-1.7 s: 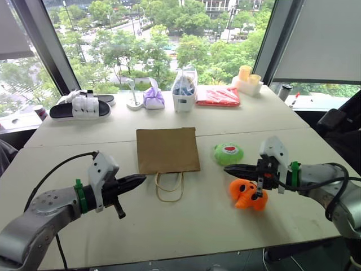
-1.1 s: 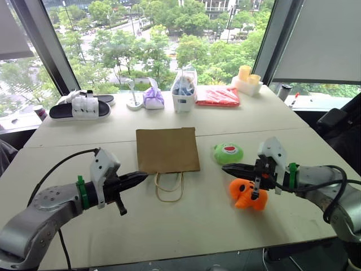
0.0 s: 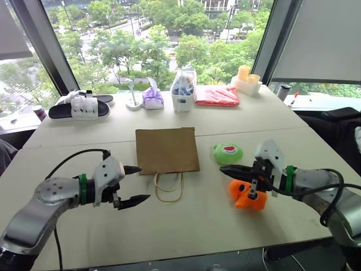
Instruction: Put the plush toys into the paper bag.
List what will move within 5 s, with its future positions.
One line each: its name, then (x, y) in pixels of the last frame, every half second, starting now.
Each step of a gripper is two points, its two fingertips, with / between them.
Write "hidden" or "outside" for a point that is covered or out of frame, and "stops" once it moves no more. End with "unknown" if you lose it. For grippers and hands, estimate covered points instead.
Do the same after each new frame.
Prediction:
brown paper bag: (167, 151) (168, 152) (169, 153) (171, 153) (171, 156) (171, 158) (171, 158) (171, 158) (170, 153) (168, 148) (170, 150)
left gripper: (142, 169)/(151, 195) (156, 161)/(162, 177) (171, 152)/(173, 158) (177, 146)/(179, 150) (173, 148)/(177, 154) (168, 150)/(174, 158) (178, 152)/(186, 168) (179, 142)/(183, 150) (173, 116)/(174, 118) (167, 88)/(168, 90) (170, 99)/(171, 102)
right gripper: (220, 168)/(219, 169) (204, 167)/(203, 169) (188, 167)/(187, 168) (173, 164)/(172, 166) (171, 164)/(170, 166) (169, 164)/(168, 166) (169, 164)/(168, 166) (169, 165)/(168, 167) (169, 166)/(168, 168) (169, 166)/(168, 168) (185, 163)/(178, 171)

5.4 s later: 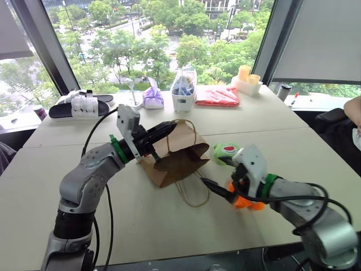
orange pumpkin plush toy: (248, 194) (254, 191) (223, 177) (186, 162) (173, 160) (174, 161) (174, 160) (175, 160) (173, 160) (168, 160) (171, 160)
green plush toy: (228, 154) (228, 154) (228, 154) (228, 154) (228, 154) (228, 153) (227, 150) (214, 150) (188, 154) (180, 150) (182, 150)
left gripper: (176, 122)/(177, 124) (182, 125)/(183, 127) (183, 121)/(184, 123) (184, 118)/(185, 120) (182, 119)/(183, 122) (180, 121)/(181, 123) (180, 121)/(181, 124) (181, 120)/(182, 122) stops
right gripper: (218, 158)/(200, 178) (253, 183)/(240, 198) (223, 173)/(217, 181) (186, 159)/(183, 165) (181, 148)/(171, 158) (211, 145)/(198, 158) (230, 146)/(222, 157) (216, 150)/(213, 155) (190, 152)/(186, 158) (185, 149)/(175, 159) (212, 164)/(199, 177)

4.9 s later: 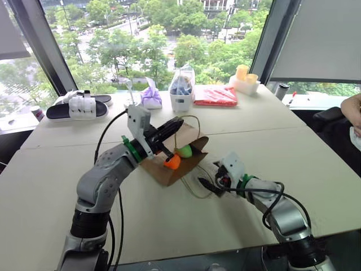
brown paper bag: (174, 152) (175, 152) (176, 135) (188, 142) (188, 139) (199, 144) (203, 145) (203, 145) (204, 144) (206, 144) (202, 145)
orange pumpkin plush toy: (170, 160) (171, 160) (171, 139) hidden hidden hidden hidden hidden hidden hidden hidden
green plush toy: (182, 150) (184, 150) (182, 129) hidden hidden hidden hidden hidden hidden hidden hidden
left gripper: (183, 119)/(184, 121) (184, 119)/(185, 121) (182, 104)/(183, 107) (178, 106)/(179, 108) (160, 108)/(165, 113) (156, 114)/(169, 125) (164, 129)/(178, 142) (175, 136)/(189, 151) (186, 139)/(198, 151) (195, 142)/(199, 145) (184, 137)/(186, 139)
right gripper: (213, 163)/(198, 178) (207, 170)/(203, 174) (210, 124)/(209, 126) (219, 122)/(218, 124) (223, 105)/(222, 108) (230, 97)/(213, 107) (231, 104)/(216, 112) (214, 131)/(209, 134) (211, 142)/(210, 144) (227, 142)/(226, 143) (275, 138)/(273, 140)

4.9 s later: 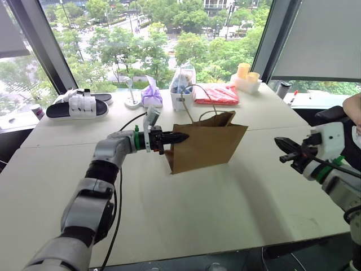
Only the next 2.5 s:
brown paper bag: (205, 143) (193, 153) (191, 150) (189, 150) stops
left gripper: (187, 135)/(190, 136) (170, 147)/(173, 149) (166, 145)/(168, 146) (157, 145)/(160, 152) (147, 145)/(152, 158) (142, 146)/(147, 161)
right gripper: (275, 138)/(274, 139) (272, 140)/(271, 142) (262, 138)/(261, 140) (252, 144)/(251, 146) (242, 150)/(242, 152) (236, 154)/(236, 156)

